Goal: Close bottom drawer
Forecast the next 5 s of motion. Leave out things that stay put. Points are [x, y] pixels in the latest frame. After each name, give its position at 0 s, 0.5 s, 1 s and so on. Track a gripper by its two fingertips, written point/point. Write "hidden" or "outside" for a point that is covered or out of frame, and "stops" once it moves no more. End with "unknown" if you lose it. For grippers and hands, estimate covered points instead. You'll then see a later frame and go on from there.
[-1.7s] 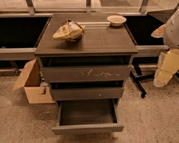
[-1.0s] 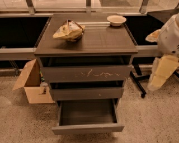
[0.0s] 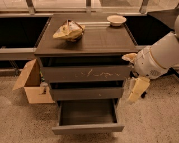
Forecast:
robot gripper with yellow fingers: [123, 58]/[130, 103] [111, 74]/[118, 116] [99, 90]/[107, 130] [91, 101]/[99, 140] [91, 103]/[98, 141] [85, 114]/[95, 142] [82, 121]/[93, 142] [83, 126]/[93, 142] [85, 133]/[93, 142] [88, 141]/[92, 142] [90, 142]/[92, 142]

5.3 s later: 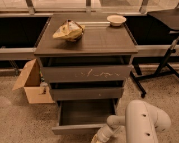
grey wooden drawer: [88, 116] [88, 116] [88, 116] [88, 116] [88, 115] [88, 112] [88, 108] stops
robot gripper with yellow fingers: [91, 142]/[93, 142] [94, 140]/[95, 142] [96, 138]/[97, 139] [98, 134]/[99, 138] [99, 130]/[100, 141] [100, 125]/[103, 142] [102, 120]/[106, 142] [102, 121]/[106, 142] [102, 123]/[104, 137] [103, 125]/[105, 129] [105, 123]/[106, 124]

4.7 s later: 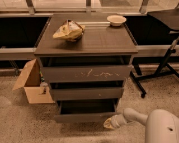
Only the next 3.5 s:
grey wooden drawer: [88, 108] [88, 108] [88, 107] [88, 107] [88, 105] [88, 102] stops
robot gripper with yellow fingers: [104, 125]/[105, 127] [106, 122]/[107, 123] [107, 119]/[108, 121] [108, 116]/[109, 119] [109, 111]/[111, 122] [110, 105]/[114, 125] [111, 104]/[114, 125] [111, 104]/[115, 125]

